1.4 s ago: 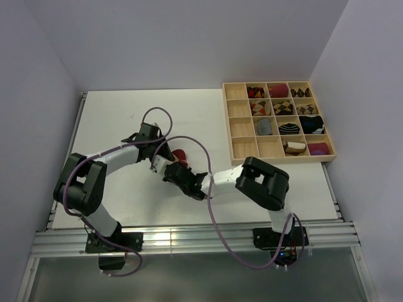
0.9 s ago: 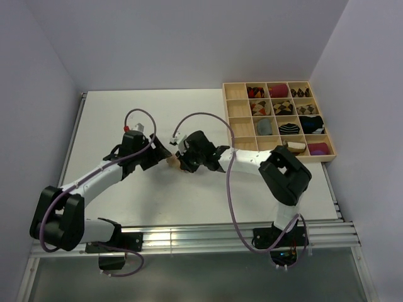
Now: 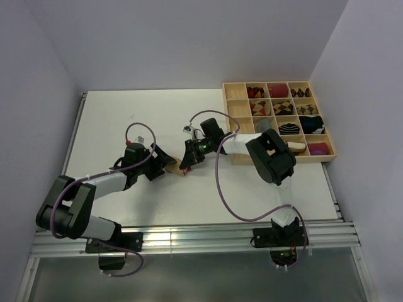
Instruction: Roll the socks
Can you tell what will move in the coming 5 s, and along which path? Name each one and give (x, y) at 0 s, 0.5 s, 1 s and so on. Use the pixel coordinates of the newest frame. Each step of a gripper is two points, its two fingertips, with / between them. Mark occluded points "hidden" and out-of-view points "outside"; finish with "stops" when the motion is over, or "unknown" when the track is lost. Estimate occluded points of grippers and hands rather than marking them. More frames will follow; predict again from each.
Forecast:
tan and red socks: (176, 167) (176, 168) (176, 168) (175, 168) hidden hidden hidden (194, 152) hidden hidden hidden
robot's left gripper: (164, 171)/(175, 160) (166, 168)/(175, 158) (168, 166)/(172, 161) (167, 166)/(172, 161) (167, 167)/(171, 162) (167, 166)/(172, 162) (164, 168)/(172, 160) (135, 139)/(146, 125) (98, 141)/(116, 127) (99, 158)/(119, 145) (98, 159)/(119, 147)
robot's right gripper: (181, 168)/(181, 168) (180, 169)/(180, 169) (180, 169)/(182, 168) (176, 166)/(187, 157) (170, 177)/(180, 164) (171, 176)/(179, 164) (174, 170)/(176, 167) (194, 162)/(197, 159) (253, 134)/(258, 134) (271, 142)/(275, 143) (264, 150)/(268, 151)

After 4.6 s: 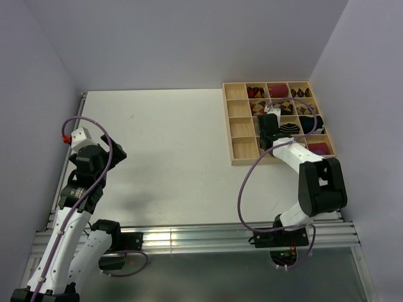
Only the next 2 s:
robot's left gripper: (99, 158)/(119, 146) (98, 159)/(118, 147) (96, 159)/(117, 146) (62, 141)/(85, 126) (39, 159)/(61, 141)
robot's right gripper: (269, 144)/(274, 144) (264, 150)/(268, 151) (261, 142)/(277, 144) (305, 107)/(331, 118) (319, 140)/(346, 151)

